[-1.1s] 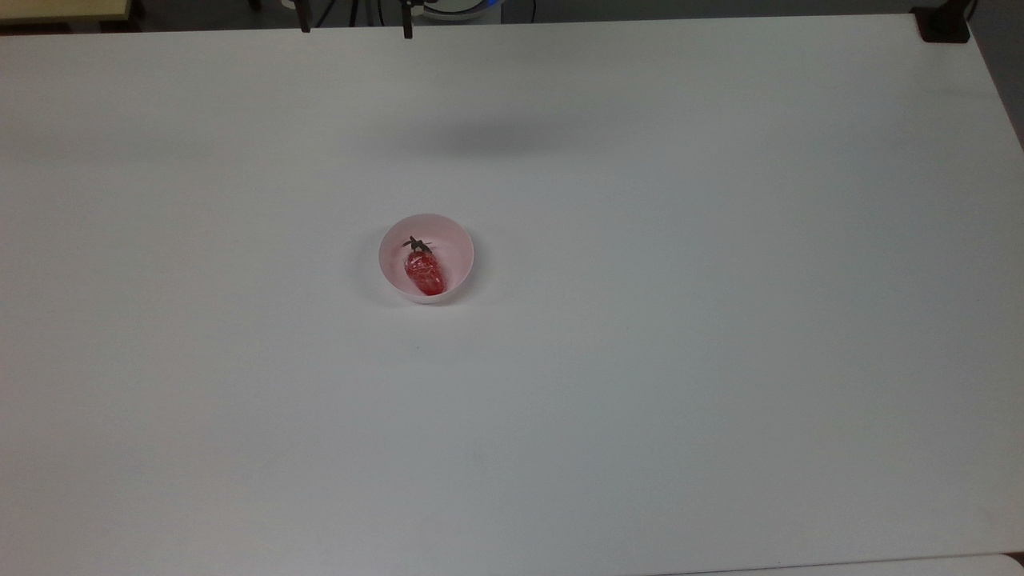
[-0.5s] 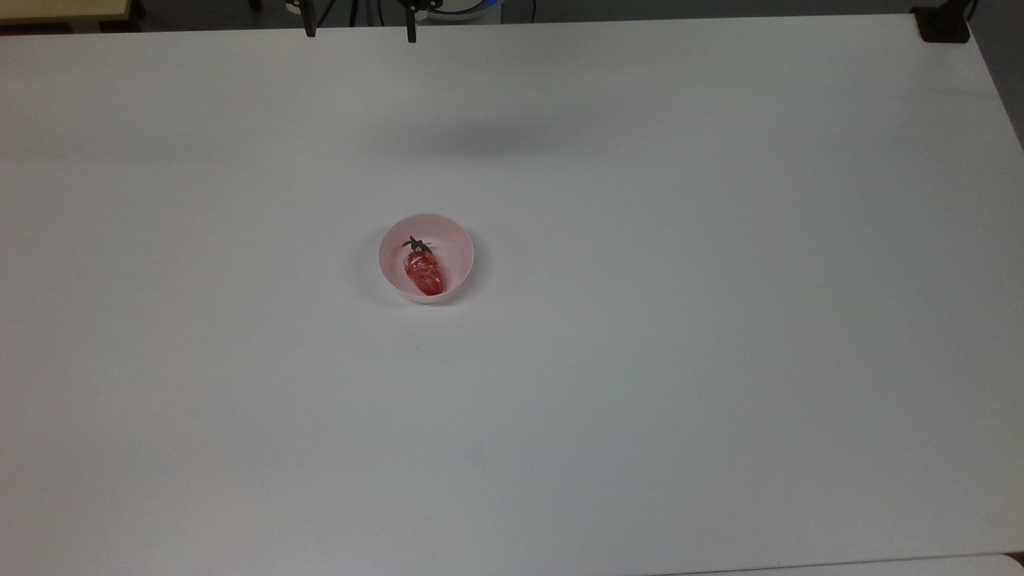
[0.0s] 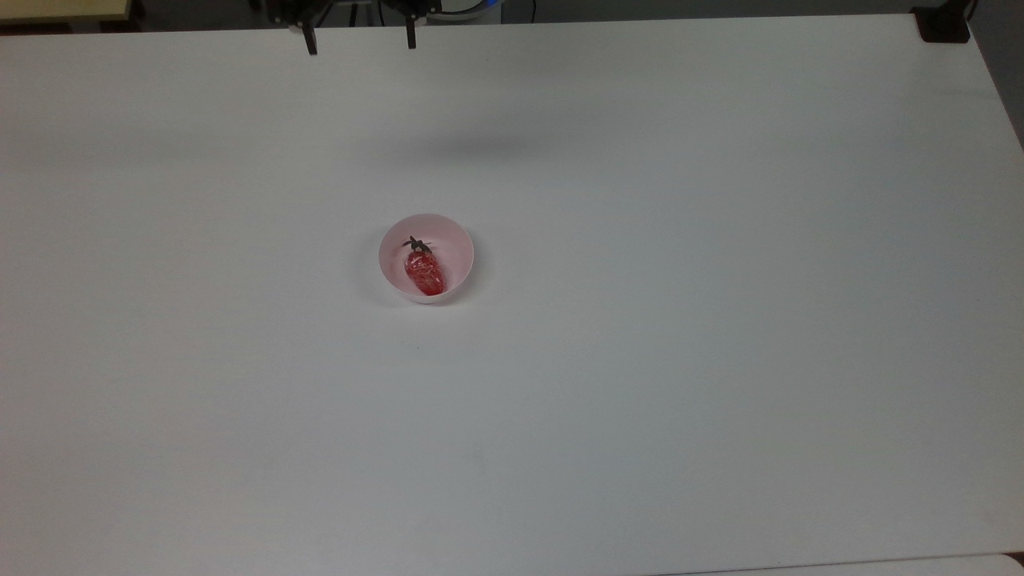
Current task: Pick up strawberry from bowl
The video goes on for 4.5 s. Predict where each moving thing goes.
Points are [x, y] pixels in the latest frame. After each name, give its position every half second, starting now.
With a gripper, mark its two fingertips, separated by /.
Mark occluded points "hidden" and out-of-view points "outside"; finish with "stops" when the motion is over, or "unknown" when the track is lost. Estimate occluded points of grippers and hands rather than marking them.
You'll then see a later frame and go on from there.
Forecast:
red strawberry: [422, 267] [422, 267] [422, 267] [422, 267] [422, 267] [416, 269] [414, 267] [379, 260] [338, 262] [311, 272]
gripper: [318, 51]/[406, 46] [339, 145]/[421, 147] [390, 212]/[445, 228] [405, 254]/[450, 271] [401, 259]/[446, 276] [401, 271]/[430, 283] [401, 272]/[429, 283] [383, 260]/[413, 271] [281, 255]/[314, 261] [288, 281]/[321, 282]

